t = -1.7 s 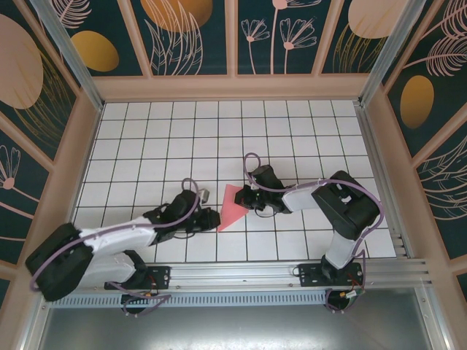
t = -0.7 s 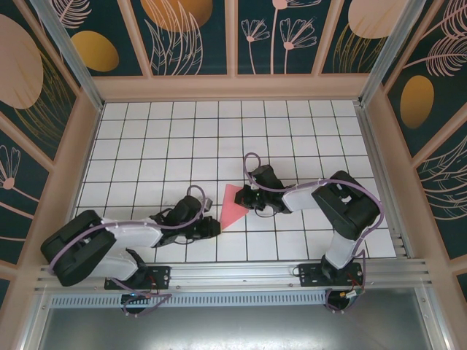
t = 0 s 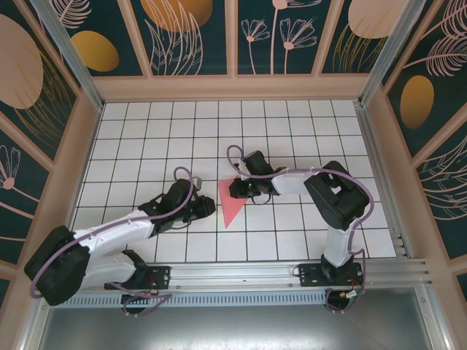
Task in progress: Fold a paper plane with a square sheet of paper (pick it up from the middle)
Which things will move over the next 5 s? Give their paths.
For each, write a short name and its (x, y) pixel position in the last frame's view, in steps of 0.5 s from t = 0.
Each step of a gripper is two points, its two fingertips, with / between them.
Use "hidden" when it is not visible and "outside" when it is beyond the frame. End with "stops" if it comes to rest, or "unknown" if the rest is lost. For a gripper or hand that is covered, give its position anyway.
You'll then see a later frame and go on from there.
pink paper sheet: (232, 199) (233, 198) (234, 197) (234, 198) (233, 197) (231, 196) (231, 196) (235, 190) (242, 183) (230, 191) (229, 191)
robot's left gripper: (211, 207)/(214, 206) (217, 196)/(225, 195) (219, 192)/(227, 192) (220, 194)/(227, 194) (220, 194)/(225, 194) (220, 195)/(224, 194) (220, 195)/(224, 194) (212, 191)/(219, 190) (173, 183)/(182, 179) (160, 185)/(168, 179) (199, 193)/(209, 189)
robot's right gripper: (231, 193)/(232, 193) (241, 181)/(249, 183) (245, 191)/(253, 195) (243, 193)/(250, 196) (239, 192)/(246, 195) (229, 189)/(236, 193) (228, 188)/(233, 191) (234, 185)/(235, 185) (256, 172)/(257, 172) (208, 194)/(227, 188) (240, 197)/(241, 197)

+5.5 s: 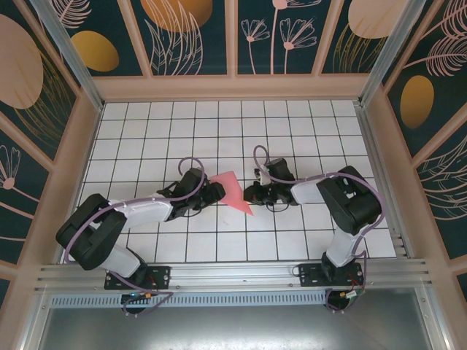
robot's left gripper: (210, 198)/(222, 192) (216, 196)/(228, 189) (224, 187)/(224, 187) (225, 185)/(225, 185) (225, 185)/(225, 185) (225, 186)/(225, 186) (222, 186)/(225, 184) (196, 177)/(206, 170) (200, 184)/(208, 179) (215, 187)/(221, 184) (224, 188)/(231, 185)
robot's right gripper: (242, 198)/(243, 198) (243, 197)/(244, 197) (244, 195)/(247, 196) (234, 203)/(241, 197) (237, 206)/(242, 200) (237, 200)/(240, 197) (238, 198)/(239, 198) (233, 194)/(233, 194) (230, 202)/(230, 202) stops

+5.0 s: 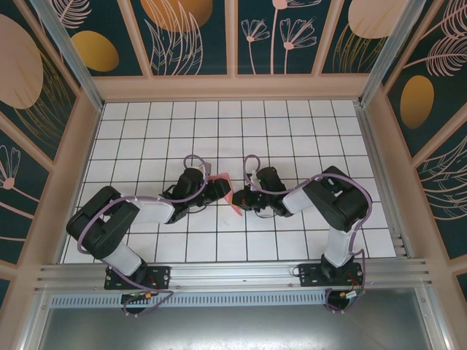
robot's right gripper: (230, 202)/(231, 202) (230, 201)/(231, 202) (234, 202)/(236, 203) (237, 206)/(240, 207) (240, 207)/(241, 207) (241, 209)/(242, 210) (244, 212)/(244, 212) (246, 211)/(249, 212) (245, 207)/(249, 208) (244, 204)/(252, 205) (241, 207)/(249, 208)

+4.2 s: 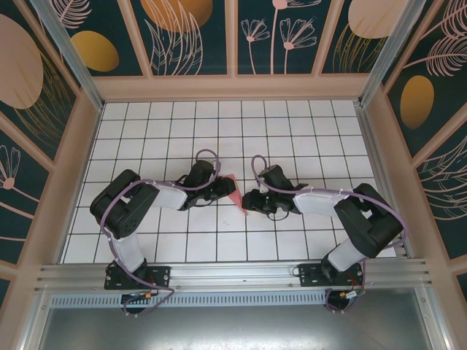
robot's right gripper: (243, 205)/(251, 207) (244, 200)/(251, 202) (241, 207)/(248, 208) (245, 209)/(248, 209) (244, 203)/(249, 204) (234, 206)/(235, 206) (242, 214)/(243, 214) (249, 214)/(250, 214) (238, 198)/(239, 198) (239, 202)/(239, 202) (239, 202)/(239, 202)

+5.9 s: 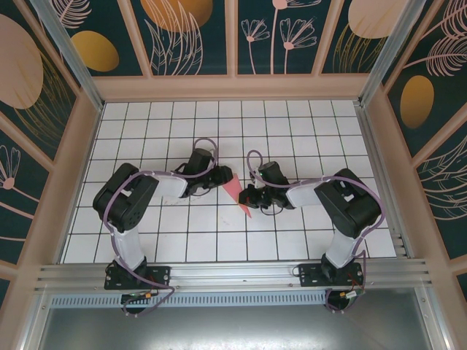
robot's left gripper: (224, 178)/(231, 175) (208, 168)/(215, 165) (234, 180)/(236, 179) (232, 184)/(234, 183) (233, 184)/(234, 183) (233, 184)/(233, 183) (221, 175)/(231, 171) (224, 183)/(243, 181) (216, 190)/(225, 189) (215, 192)/(222, 191) (216, 192)/(221, 191)
robot's right gripper: (239, 202)/(240, 202) (239, 202)/(240, 202) (239, 201)/(240, 201) (238, 199)/(239, 200) (234, 202)/(235, 202) (251, 218)/(253, 219) (260, 203)/(265, 205) (259, 193)/(265, 195) (250, 195)/(256, 198) (237, 193)/(244, 195) (239, 194)/(247, 195)

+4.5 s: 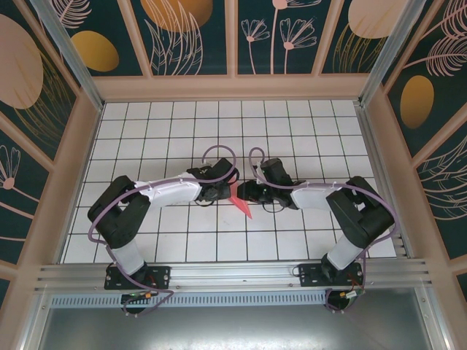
pink paper sheet: (236, 193) (236, 193) (236, 193) (235, 192) (235, 186) (236, 178) (238, 171) (239, 169) stops
robot's left gripper: (215, 192)/(222, 191) (216, 192)/(221, 191) (216, 192)/(221, 191) (217, 192)/(221, 191) (208, 184)/(216, 183) (193, 185)/(201, 183) (193, 184)/(201, 181) (191, 183)/(199, 180) (156, 178)/(172, 169) (118, 177)/(144, 166) (114, 171)/(141, 161)
robot's right gripper: (237, 193)/(244, 195) (239, 194)/(247, 195) (235, 199)/(243, 200) (236, 202)/(241, 202) (241, 191)/(242, 191) (243, 178)/(247, 178) (240, 178)/(246, 178) (237, 175)/(248, 175) (276, 149)/(294, 153) (325, 166)/(343, 172) (316, 161)/(334, 162)

